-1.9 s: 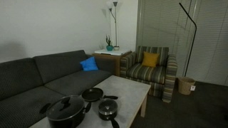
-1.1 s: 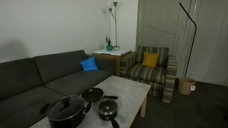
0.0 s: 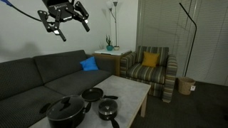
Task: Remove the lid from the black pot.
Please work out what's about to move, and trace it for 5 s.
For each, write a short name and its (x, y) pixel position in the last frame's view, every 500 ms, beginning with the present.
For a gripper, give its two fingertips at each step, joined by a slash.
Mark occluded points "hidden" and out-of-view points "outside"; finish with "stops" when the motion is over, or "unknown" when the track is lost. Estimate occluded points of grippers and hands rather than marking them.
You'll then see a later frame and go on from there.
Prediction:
gripper: (88, 31)/(67, 39) (89, 34)/(70, 42) (86, 40)/(68, 48) (87, 48)/(71, 55) (81, 51)/(66, 56) (79, 60)/(64, 62) (78, 61)/(65, 63) (77, 73)/(65, 73) (77, 85)/(66, 84) (76, 86)/(65, 85) (72, 92)/(60, 92)

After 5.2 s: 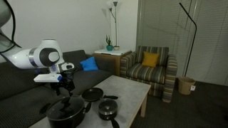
large glass lid with black handle: (66, 107) (66, 107) (66, 107) (66, 107) (67, 101) (69, 99) (77, 109) (84, 122) (87, 127) hidden hidden
gripper: (72, 95)/(60, 95) (73, 101)/(62, 100) (71, 103)/(63, 102) (71, 102)/(66, 101) (71, 97)/(67, 96) (74, 91)/(69, 91) (81, 101)/(76, 102) (91, 120)/(86, 119) outside/(86, 127) outside outside

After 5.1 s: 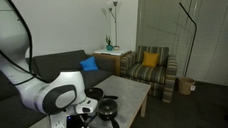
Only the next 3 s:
gripper: outside outside outside outside outside outside/(87, 125) unknown

